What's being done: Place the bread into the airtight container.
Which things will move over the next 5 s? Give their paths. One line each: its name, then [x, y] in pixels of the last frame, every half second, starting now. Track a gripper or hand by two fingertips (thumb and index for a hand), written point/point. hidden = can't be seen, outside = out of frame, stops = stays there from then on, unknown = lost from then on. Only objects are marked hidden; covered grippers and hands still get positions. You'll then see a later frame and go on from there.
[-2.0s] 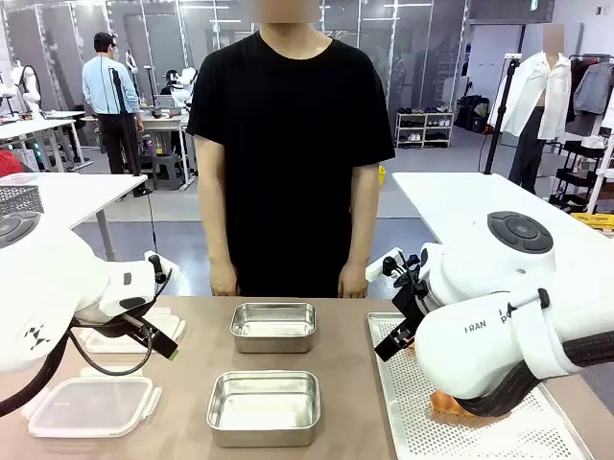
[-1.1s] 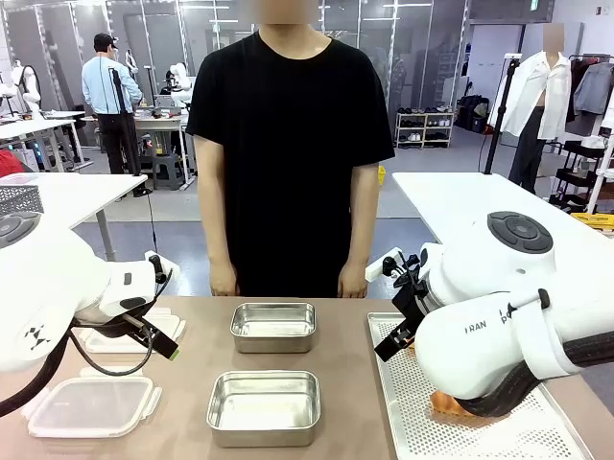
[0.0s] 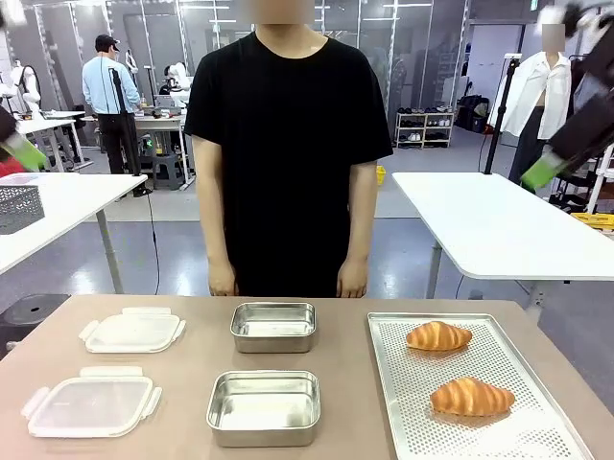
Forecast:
robot's left gripper: [42, 164]/[18, 156] outside outside outside stops
robot's right gripper: [576, 164]/[545, 173] outside outside outside outside [574, 168]/[602, 208] [502, 259]/[527, 300] [484, 309]/[502, 349] [472, 338]/[482, 377] [469, 351]/[476, 389] [468, 352]/[475, 390]

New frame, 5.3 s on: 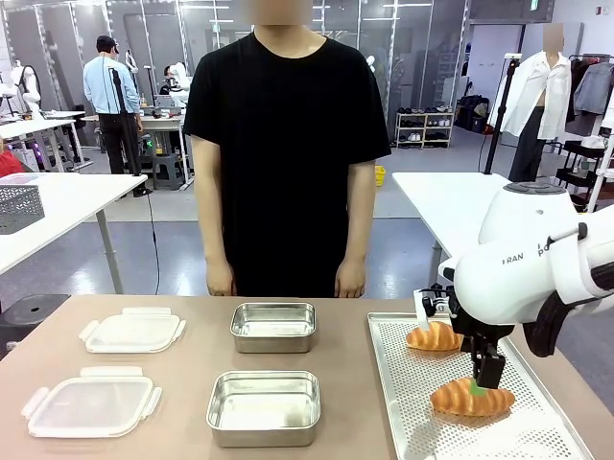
large golden croissant: [472, 397] [472, 397] [472, 397] [472, 397] [472, 398] [472, 391] [473, 361] [421, 351] [330, 354] [306, 367] [283, 381]
robot's right gripper: [467, 353]/[475, 391] [470, 363]/[484, 401] [470, 378]/[484, 415] [470, 385]/[483, 418] [470, 391]/[478, 413] [469, 382]/[478, 407] [469, 352]/[478, 378] [421, 341]/[428, 368] [334, 345]/[335, 372] [291, 363]/[287, 390] [272, 375]/[265, 401]

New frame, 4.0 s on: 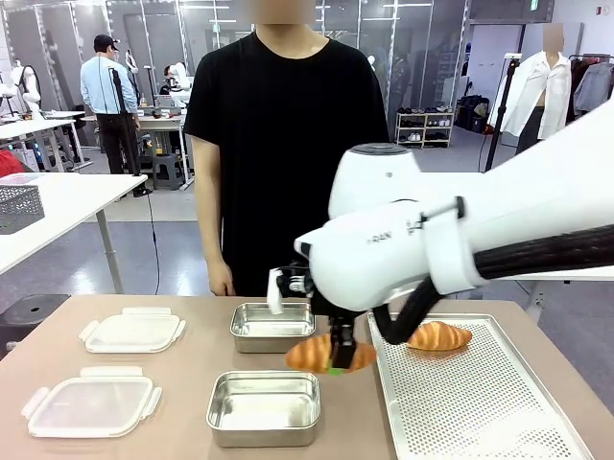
large golden croissant: [330, 354] [306, 367] [283, 381] [263, 396] [261, 408] stops
hand on the left: [234, 291]/[231, 299] [234, 291]/[231, 299] [234, 291]/[231, 299] [234, 291]/[231, 299] [234, 291]/[231, 299] [234, 291]/[232, 299] [236, 291]/[233, 299] [238, 291]/[235, 299] [242, 290]/[238, 299] [228, 283]/[220, 291] [152, 294]/[133, 300]
hand on the right: [335, 294]/[341, 302] [335, 294]/[341, 302] [335, 294]/[341, 302] [335, 294]/[341, 302] [335, 294]/[341, 302] [335, 294]/[341, 302] [337, 294]/[342, 302] [339, 294]/[345, 302] [343, 293]/[349, 300] [318, 280]/[321, 288] [230, 285]/[230, 301]
robot's right gripper: [334, 345]/[335, 372] [291, 363]/[287, 390] [272, 375]/[265, 401] [273, 374]/[264, 411] [271, 370]/[262, 409] [273, 369]/[264, 407] [272, 369]/[263, 407] [272, 369]/[263, 407] [289, 350]/[280, 386] [380, 280]/[367, 309] [504, 234]/[476, 257]

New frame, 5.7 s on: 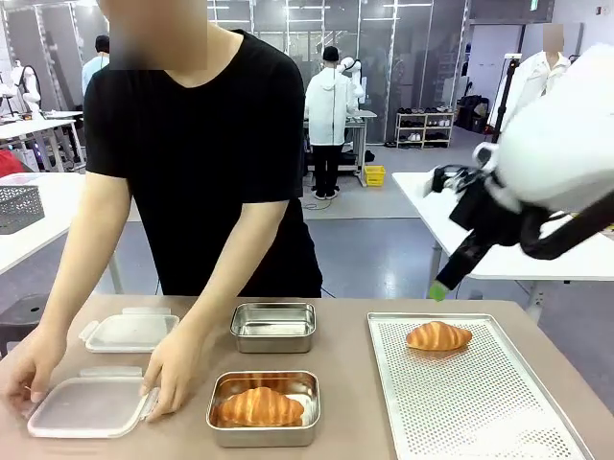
large translucent plastic lid: [92, 404] [146, 322] [221, 366] [263, 401] stops
hand on the left: [36, 399]/[18, 407] [95, 325]/[83, 335] [171, 363]/[151, 371] [214, 394]/[191, 400] [228, 397]/[203, 409] [264, 417]/[246, 444] [234, 409]/[227, 445] [214, 340]/[190, 382] [229, 275]/[221, 285] [226, 292]/[219, 301] [248, 285]/[243, 291]
hand on the right: [144, 391]/[149, 419] [213, 313]/[201, 329] [280, 361]/[288, 373] [317, 396]/[337, 407] [305, 400]/[326, 417] [261, 412]/[278, 441] [295, 423]/[283, 436] [342, 315]/[359, 345] [376, 255]/[387, 263] [346, 283]/[350, 291] [328, 289]/[332, 297]
robot's right gripper: [458, 271]/[436, 294] [417, 287]/[407, 311] [452, 281]/[447, 309] outside/[605, 329] outside outside outside outside outside outside outside

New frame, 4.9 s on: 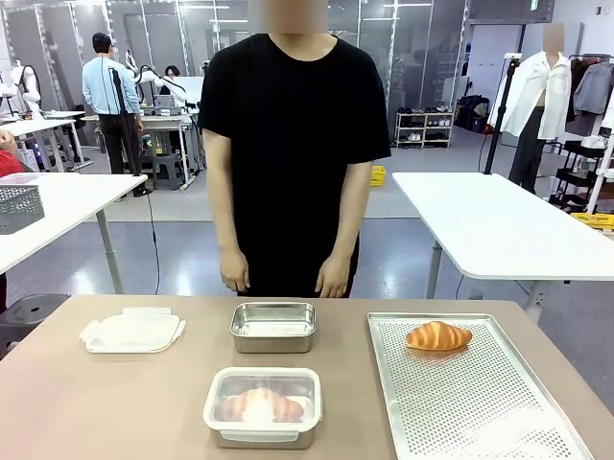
small golden croissant: [438, 336] [438, 336] [438, 336] [438, 336] [438, 336] [438, 336] [438, 336] [438, 333] [443, 317] [434, 297] [394, 292]
hand on the left: [248, 286]/[242, 291] [252, 282]/[247, 288] [246, 285]/[240, 291] [240, 289]/[234, 294] [235, 291]/[228, 296] [236, 291]/[229, 296] stops
hand on the right: [318, 290]/[322, 298] [367, 286]/[371, 295] [355, 289]/[360, 297] [343, 292]/[348, 298] [332, 294]/[338, 299] stops
robot's right gripper: outside [545, 281]/[553, 316] [486, 280]/[501, 314] [449, 293]/[460, 324] [434, 305]/[445, 334] [434, 316]/[445, 343] [436, 328]/[446, 352] [437, 331]/[442, 344] [440, 318]/[444, 330] [436, 294]/[438, 306] [391, 292]/[393, 304]

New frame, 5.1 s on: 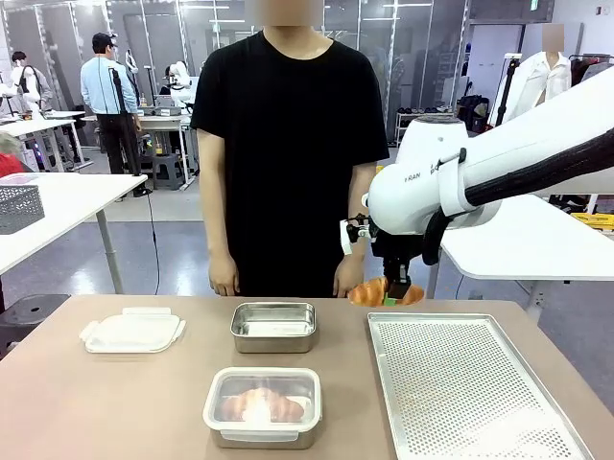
small golden croissant: [386, 292] [384, 291] [366, 288] [349, 285] [310, 287] [284, 303] [276, 312] [275, 321] [276, 328] stops
robot's right gripper: [387, 291]/[389, 304] [386, 290]/[387, 303] [386, 290]/[387, 303] [358, 287]/[359, 299] [312, 286]/[311, 297] [289, 302]/[286, 313] [280, 310]/[277, 321] [281, 307]/[274, 328] stops

